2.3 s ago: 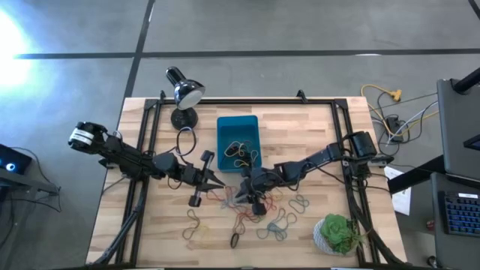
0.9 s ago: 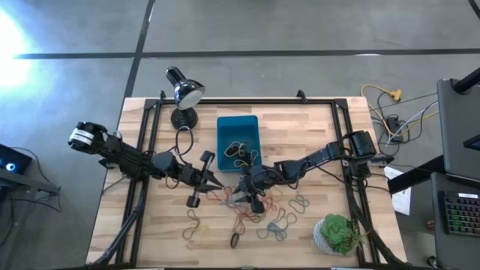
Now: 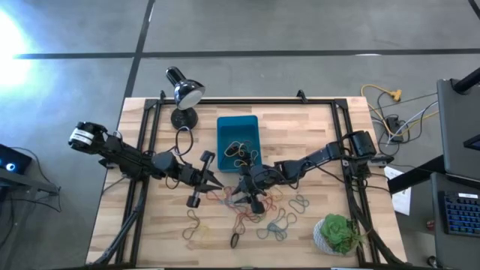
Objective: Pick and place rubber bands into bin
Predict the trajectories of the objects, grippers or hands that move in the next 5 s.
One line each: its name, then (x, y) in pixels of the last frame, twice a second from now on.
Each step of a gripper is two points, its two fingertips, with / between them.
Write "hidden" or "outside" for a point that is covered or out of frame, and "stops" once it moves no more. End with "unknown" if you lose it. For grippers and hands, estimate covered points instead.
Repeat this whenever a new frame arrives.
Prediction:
tan rubber band: (227, 196) (227, 196) (227, 196) (230, 193) (222, 188) (210, 184) (206, 186) (206, 188) (208, 189) (212, 188) (220, 185)
gray rubber band: (233, 203) (233, 203) (233, 203) (238, 201) (240, 200) (242, 197) (250, 189) (260, 182) (264, 182) (267, 187) (266, 188)
robot's left gripper: (224, 187)/(224, 187) (224, 187)/(224, 187) (224, 187)/(224, 187) (230, 182)/(230, 182) (219, 178)/(219, 178) (206, 173)/(206, 173) (205, 176)/(205, 176) (205, 178)/(205, 178) (207, 180)/(207, 180) (212, 179)/(212, 179) (220, 174)/(220, 174)
robot's right gripper: (234, 202)/(232, 195) (234, 203)/(232, 196) (234, 200)/(234, 200) (243, 202)/(243, 201) (251, 203)/(251, 203) (250, 200)/(250, 200) (257, 186)/(257, 186) (270, 174)/(270, 174) (280, 171)/(280, 171) (274, 191)/(274, 191) (271, 197)/(271, 196)

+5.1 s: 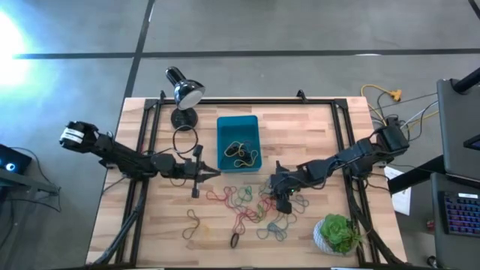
tan rubber band: (221, 184) (228, 166) (230, 156) (232, 147) (232, 143) stops
robot's left gripper: (222, 172)/(222, 172) (230, 155)/(230, 155) (234, 140)/(234, 140) (231, 128)/(231, 128) (231, 133)/(232, 136) (234, 139)/(234, 146) (231, 161)/(230, 168) stops
robot's right gripper: (270, 198)/(270, 195) (269, 200)/(269, 192) (267, 199)/(268, 191) (267, 199)/(267, 191) (267, 197)/(267, 189) (265, 198)/(265, 189) (270, 201)/(270, 193) (275, 202)/(276, 194) (275, 201)/(276, 195) (276, 198)/(276, 198) (277, 191)/(277, 191)

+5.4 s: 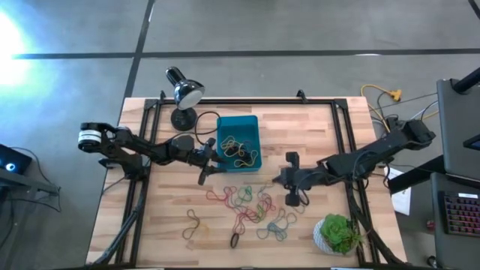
yellow rubber band: (269, 187) (254, 163) (243, 150) (241, 153) stops
robot's left gripper: (229, 163)/(227, 170) (229, 163)/(228, 170) (229, 164)/(227, 170) (229, 164)/(227, 170) (228, 169)/(226, 175) (224, 188)/(221, 194) (222, 190)/(220, 196) (219, 192)/(217, 199) (212, 189)/(211, 196) (211, 191)/(209, 198) (211, 193)/(210, 198)
robot's right gripper: (273, 181)/(273, 181) (261, 163)/(261, 163) (247, 146)/(247, 146) (244, 150)/(244, 149) (244, 153)/(245, 147) (252, 164)/(252, 157) (264, 183)/(263, 177) (268, 191)/(267, 187) stops

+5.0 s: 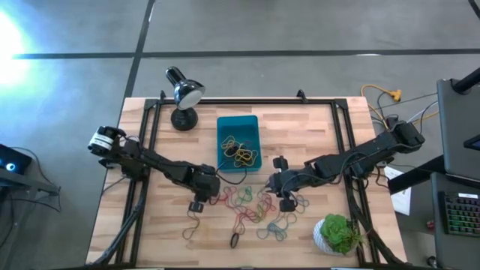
red rubber band: (223, 197) (223, 197) (223, 197) (225, 197) (226, 198) (227, 199) (227, 199) (227, 199) (224, 197) (228, 185) (232, 165)
robot's left gripper: (211, 193)/(210, 198) (211, 196)/(211, 196) (215, 197)/(215, 197) (224, 194)/(221, 202) (228, 191)/(225, 199) (229, 192)/(226, 199) (227, 195)/(226, 196) (226, 194)/(226, 194) (226, 191)/(226, 191) (228, 180)/(228, 180) (231, 148)/(231, 148)

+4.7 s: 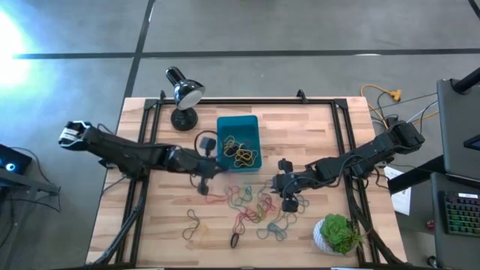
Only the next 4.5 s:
red rubber band: (229, 181) (233, 156) (237, 147) stops
robot's left gripper: (228, 167)/(228, 167) (231, 137)/(231, 137) (237, 135)/(237, 135) (237, 137)/(237, 140) (232, 140)/(232, 145) (221, 159)/(221, 164) (221, 164)/(220, 169) (221, 164)/(220, 169) (221, 164)/(220, 169) (217, 169)/(216, 174)
robot's right gripper: (272, 192)/(272, 189) (271, 192)/(271, 189) (271, 192)/(270, 189) (270, 189)/(270, 186) (272, 189)/(272, 186) (265, 191)/(265, 188) (264, 189)/(264, 186) (264, 188)/(264, 185) (264, 187)/(264, 187) (262, 184)/(262, 184)

